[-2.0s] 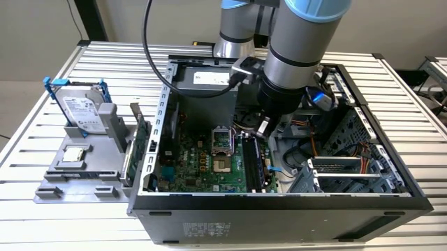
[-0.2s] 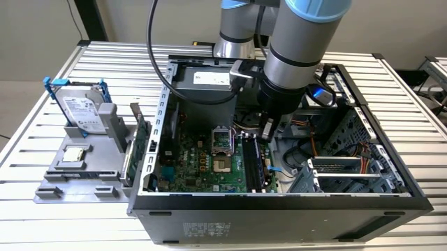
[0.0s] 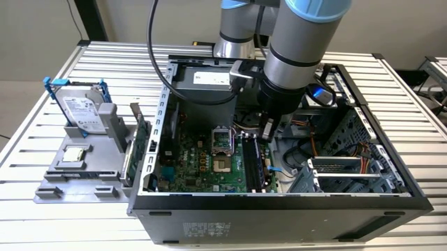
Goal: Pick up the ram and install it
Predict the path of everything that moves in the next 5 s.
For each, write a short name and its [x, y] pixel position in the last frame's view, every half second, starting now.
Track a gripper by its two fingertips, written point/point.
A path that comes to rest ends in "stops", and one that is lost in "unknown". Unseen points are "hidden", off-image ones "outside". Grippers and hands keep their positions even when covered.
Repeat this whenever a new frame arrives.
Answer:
gripper: [261, 142]/[261, 142] [261, 142]/[261, 142] [261, 142]/[261, 142] [261, 142]/[261, 142] [260, 143]/[260, 143] [260, 143]/[260, 143] [261, 145]/[261, 145] [261, 146]/[261, 146] [262, 147]/[262, 147] [261, 151]/[261, 151] [261, 153]/[261, 153]

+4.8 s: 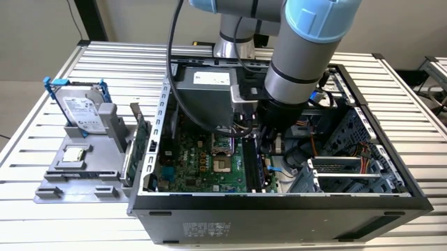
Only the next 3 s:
gripper: [261, 152]/[261, 152] [260, 155]/[260, 155] [259, 157]/[259, 157] [260, 155]/[260, 155] [262, 149]/[262, 149] [264, 143]/[264, 143] [267, 137]/[267, 137]

